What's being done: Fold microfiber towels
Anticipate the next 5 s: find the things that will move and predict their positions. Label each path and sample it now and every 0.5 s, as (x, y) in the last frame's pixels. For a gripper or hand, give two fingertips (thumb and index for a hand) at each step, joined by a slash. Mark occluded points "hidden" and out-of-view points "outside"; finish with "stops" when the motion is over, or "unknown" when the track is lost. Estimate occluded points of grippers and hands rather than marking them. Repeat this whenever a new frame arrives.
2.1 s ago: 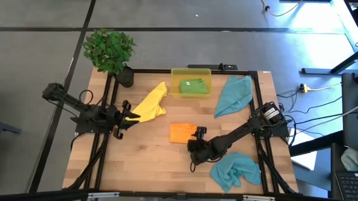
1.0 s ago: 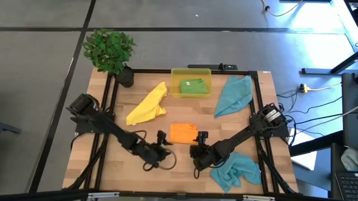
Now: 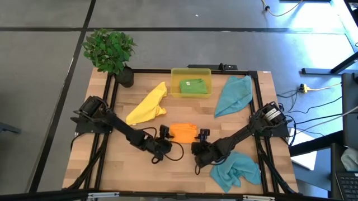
folded orange towel: (183, 133) (184, 126) (186, 119) (188, 100) (190, 71) (193, 68) (191, 73) (190, 75) (189, 77) (189, 83) (189, 86)
hand on the left: outside outside outside outside outside (153, 185)/(159, 177) (154, 189)/(161, 182) (155, 195)/(161, 188) (154, 198)/(160, 192) (154, 200)/(160, 195) (155, 200)/(161, 195)
hand on the right: outside outside outside outside outside (236, 195)/(233, 188) (231, 197)/(228, 191) (229, 200)/(227, 196) (230, 200)/(228, 197) outside outside
robot's left gripper: (173, 136)/(171, 143) (173, 135)/(172, 138) (175, 131)/(175, 131) (177, 100)/(177, 100) (179, 72)/(179, 72) (184, 66)/(184, 66) (182, 76)/(182, 76) (183, 78)/(183, 78) (182, 80)/(182, 80) (181, 88)/(181, 89) (180, 85)/(179, 90)
robot's right gripper: (194, 146)/(196, 137) (195, 143)/(196, 138) (196, 137)/(196, 137) (202, 105)/(202, 105) (204, 71)/(204, 71) (206, 66)/(206, 66) (203, 74)/(203, 74) (203, 79)/(203, 79) (203, 78)/(203, 78) (203, 89)/(203, 89) (204, 91)/(204, 87)

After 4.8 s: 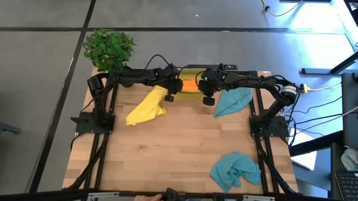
robot's left gripper: (181, 89)/(180, 91) (177, 76)/(176, 82) (169, 94)/(167, 100) (154, 86)/(155, 93) stops
robot's right gripper: (203, 93)/(203, 91) (206, 86)/(207, 81) (203, 95)/(203, 91) (208, 101)/(208, 96) (206, 100)/(206, 95) (204, 108)/(204, 104) (204, 120)/(203, 116) (204, 122)/(203, 117) (203, 120)/(203, 116) (203, 120)/(203, 115) (211, 115)/(212, 111)

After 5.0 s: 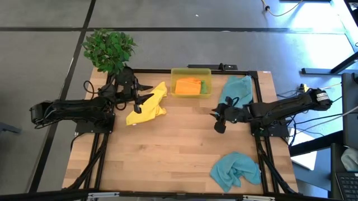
teal microfiber towel: (234, 96) (234, 96) (234, 96) (234, 96) (234, 96) (234, 96) (223, 106) (203, 122) (190, 137) (188, 141) (188, 141)
robot's left gripper: (153, 87)/(154, 93) (153, 87)/(154, 93) (153, 87)/(154, 93) (153, 87)/(154, 93) (153, 87)/(154, 93) (153, 87)/(154, 93) (153, 87)/(154, 93) (153, 87)/(154, 93) (153, 87)/(154, 93) (153, 87)/(154, 93) (156, 95)/(155, 100)
robot's right gripper: (211, 115)/(212, 111) (218, 118)/(220, 115) (213, 120)/(216, 116) (212, 118)/(217, 112) (214, 120)/(220, 115) (212, 119)/(217, 115) (212, 116)/(213, 116) (192, 130)/(192, 129) (193, 148)/(193, 148) (197, 160)/(196, 159) (196, 160)/(195, 157)

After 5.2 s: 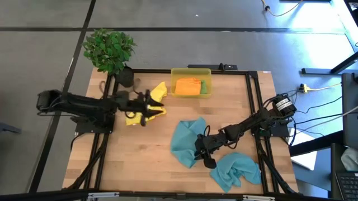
robot's left gripper: (165, 106)/(164, 112) (186, 122)/(185, 128) (194, 128)/(192, 134) (192, 132)/(190, 137) (191, 135)/(191, 136) (185, 130)/(185, 130) (185, 134)/(185, 134) (185, 134)/(185, 134) (185, 136)/(185, 136) (186, 135)/(186, 135) (188, 131)/(186, 137)
robot's right gripper: (195, 160)/(194, 157) (195, 160)/(195, 157) (195, 160)/(195, 157) (195, 160)/(195, 157) (196, 160)/(195, 157) (198, 162)/(197, 159) (200, 140)/(200, 136) (199, 141)/(200, 133) (198, 137)/(199, 130) (197, 138)/(197, 138) (196, 138)/(196, 138)

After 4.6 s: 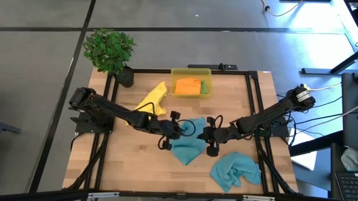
robot's left gripper: (184, 131)/(184, 132) (189, 131)/(187, 138) (195, 130)/(192, 137) (199, 135)/(196, 141) (196, 137)/(193, 142) (195, 137)/(192, 141) (196, 136)/(194, 139) (194, 140)/(193, 142) (194, 141)/(194, 141) (187, 140)/(187, 140) (185, 141)/(185, 141)
robot's right gripper: (197, 138)/(197, 138) (196, 138)/(196, 138) (195, 138)/(195, 138) (195, 138)/(195, 138) (195, 139)/(195, 139) (195, 140)/(195, 140) (195, 140)/(195, 140) (195, 141)/(195, 140) (195, 140)/(195, 140) (200, 147)/(200, 143) (199, 150)/(200, 145)

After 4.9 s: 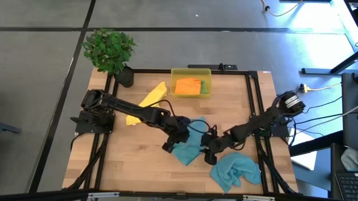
teal microfiber towel: (189, 141) (188, 141) (188, 142) (189, 142) (190, 141) (190, 133) (189, 114) (187, 100) (189, 101) (183, 125) (181, 154)
robot's left gripper: (185, 141)/(185, 141) (185, 141)/(185, 141) (185, 141)/(185, 141) (185, 141)/(185, 141) (187, 135)/(187, 135) (181, 122)/(181, 122) (170, 102)/(170, 102) (158, 83)/(158, 83) (157, 84)/(157, 84) (153, 126)/(153, 126) (147, 130)/(147, 130)
robot's right gripper: (200, 151)/(201, 146) (198, 150)/(199, 146) (197, 155)/(197, 152) (196, 157)/(196, 153) (194, 153)/(194, 153) (205, 136)/(205, 136) (213, 114)/(213, 114) (221, 93)/(221, 93) (223, 88)/(223, 88) (212, 134)/(212, 134) (215, 132)/(215, 132)

